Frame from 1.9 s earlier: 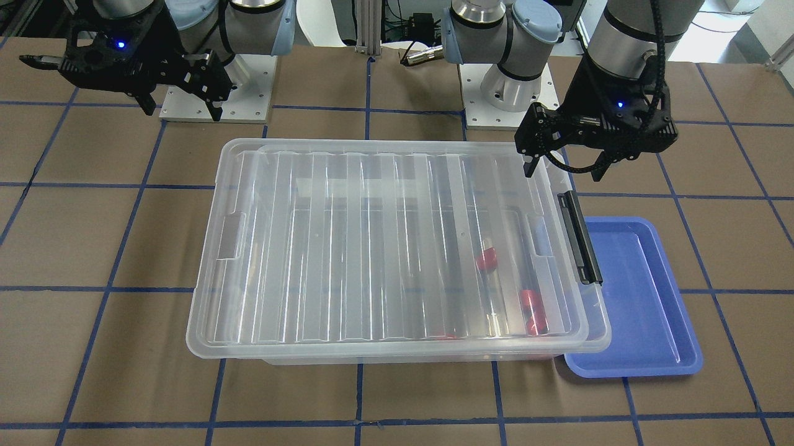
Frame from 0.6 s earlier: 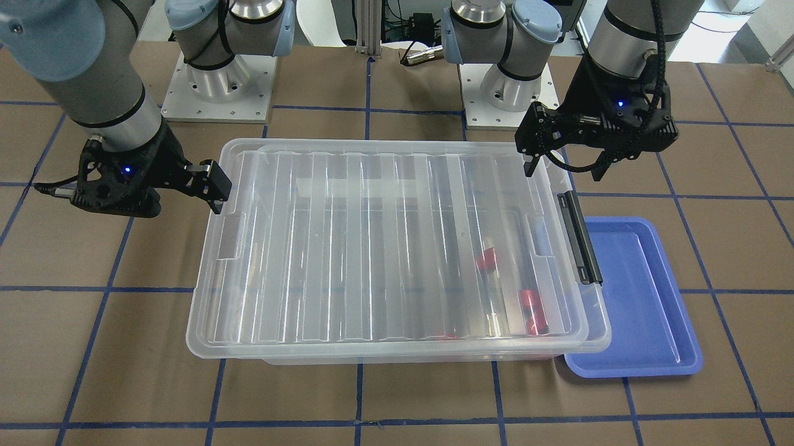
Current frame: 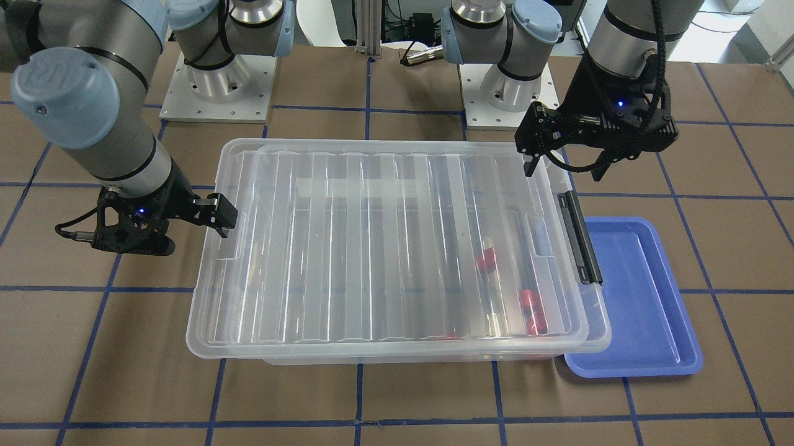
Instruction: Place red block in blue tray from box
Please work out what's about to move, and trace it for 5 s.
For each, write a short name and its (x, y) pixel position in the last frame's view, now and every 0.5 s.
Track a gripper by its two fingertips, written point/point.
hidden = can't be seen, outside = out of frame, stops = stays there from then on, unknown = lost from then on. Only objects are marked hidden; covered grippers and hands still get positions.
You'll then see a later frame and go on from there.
clear plastic box lid: (387, 245) (387, 245) (382, 245) (369, 245) (355, 245) (333, 245) (317, 245) (304, 245) (291, 244) (285, 244) (282, 244)
robot's left gripper: (591, 177)/(529, 173) (591, 177)/(529, 173) (591, 177)/(529, 173) (591, 177)/(529, 173) (591, 177)/(529, 173) (588, 177)/(527, 173) (585, 177)/(525, 173) (584, 177)/(524, 173) (584, 177)/(523, 173) (581, 180)/(521, 173) (562, 195)/(509, 177)
robot's right gripper: (224, 231)/(169, 227) (227, 241)/(173, 237) (227, 247)/(173, 243) (205, 249)/(151, 244) (188, 251)/(133, 246) (159, 252)/(103, 249) (141, 252)/(85, 250) (127, 251)/(69, 250) (116, 251)/(58, 251) (108, 251)/(49, 252) (106, 250)/(47, 251)

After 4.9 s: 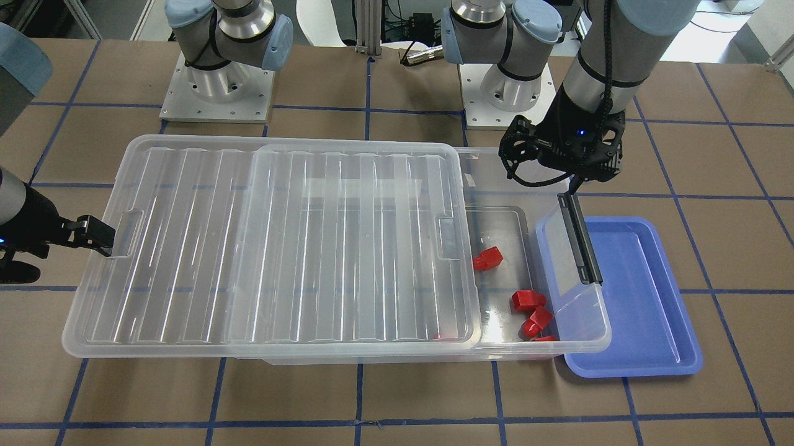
robot's left gripper: (567, 190)/(511, 175) (554, 207)/(507, 185) (542, 226)/(501, 200) (529, 234)/(491, 208) (523, 237)/(486, 211) (518, 243)/(481, 218) (511, 247)/(475, 222) (511, 254)/(475, 230) (513, 267)/(477, 243) (509, 267)/(476, 245) (502, 264)/(480, 250)
robot's right gripper: (107, 251)/(48, 252) (98, 243)/(36, 244) (101, 180)/(35, 178) (145, 130)/(81, 124) (196, 125)/(134, 119) (207, 119)/(147, 114) stops

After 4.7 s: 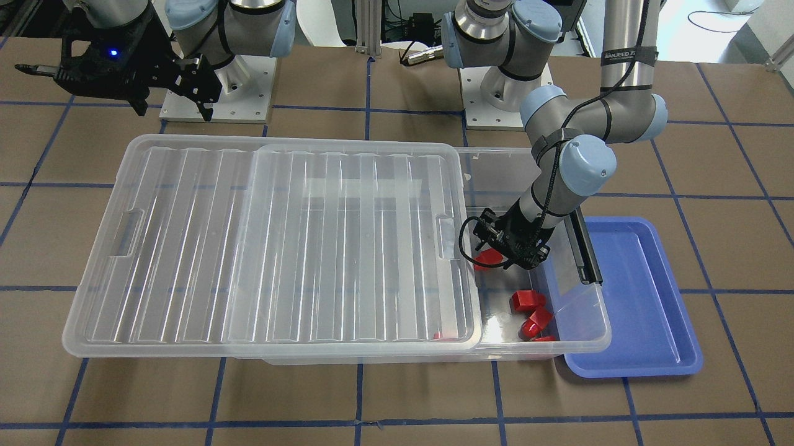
red block: (488, 259) (491, 261) (495, 263) (508, 261) (556, 243) (605, 225) (638, 234) (645, 268) (635, 279) (625, 290) (620, 295)
robot's left gripper: (506, 266)/(478, 247) (501, 264)/(480, 251) (499, 263)/(486, 255) (507, 263)/(494, 254) (523, 244)/(507, 237) (591, 206)/(573, 201) (653, 220)/(637, 218) (645, 272)/(631, 271) (630, 287)/(614, 286) (661, 270)/(621, 268) (664, 219)/(612, 214)
robot's right gripper: (207, 117)/(147, 112) (207, 117)/(147, 112) (207, 117)/(147, 112) (207, 118)/(147, 112) (207, 118)/(147, 113) (207, 118)/(147, 113) (207, 118)/(147, 113) (207, 120)/(147, 115) (207, 122)/(147, 116) (206, 123)/(146, 117) (176, 135)/(117, 128)

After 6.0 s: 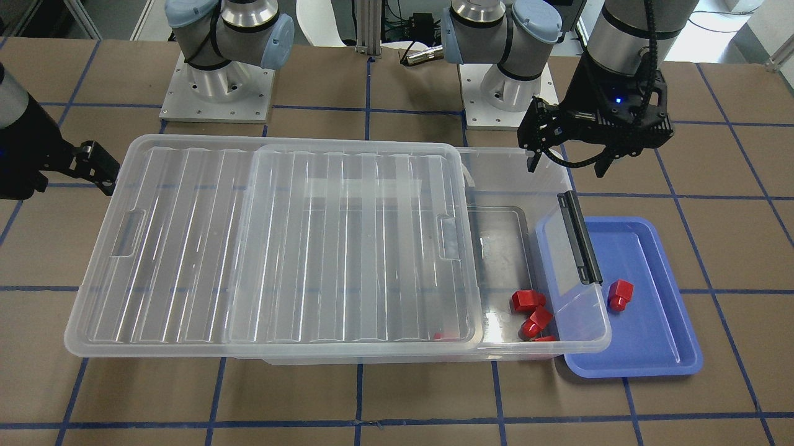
clear plastic box lid: (284, 244) (284, 244) (284, 244) (289, 244) (297, 245) (306, 245) (325, 245) (352, 245) (371, 245) (388, 245) (388, 245)
robot's right gripper: (110, 190)/(47, 185) (77, 211)/(14, 211) (83, 230)/(24, 231) (95, 234)/(37, 235) (101, 233)/(44, 234) (115, 234)/(60, 236) (144, 237)/(89, 237) (179, 240)/(125, 237) (202, 240)/(150, 235) (206, 240)/(154, 236) (201, 240)/(147, 236)

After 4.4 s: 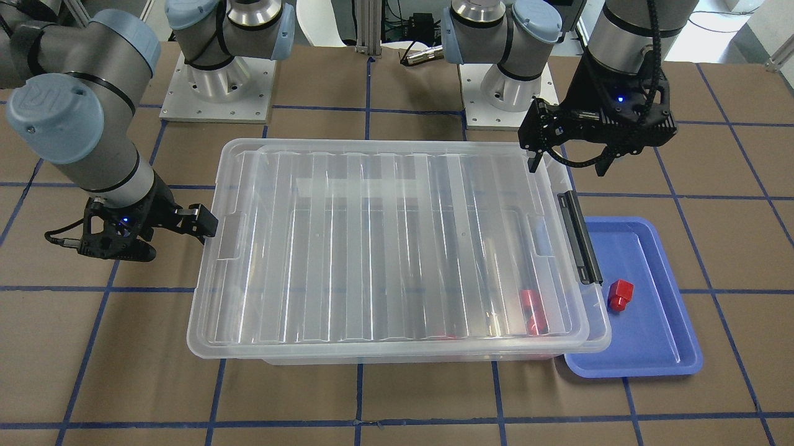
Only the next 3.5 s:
robot's right gripper: (206, 240)/(153, 235) (203, 241)/(149, 237) (187, 204)/(129, 199) (200, 144)/(138, 140) (231, 126)/(171, 123) (226, 121)/(167, 119) stops

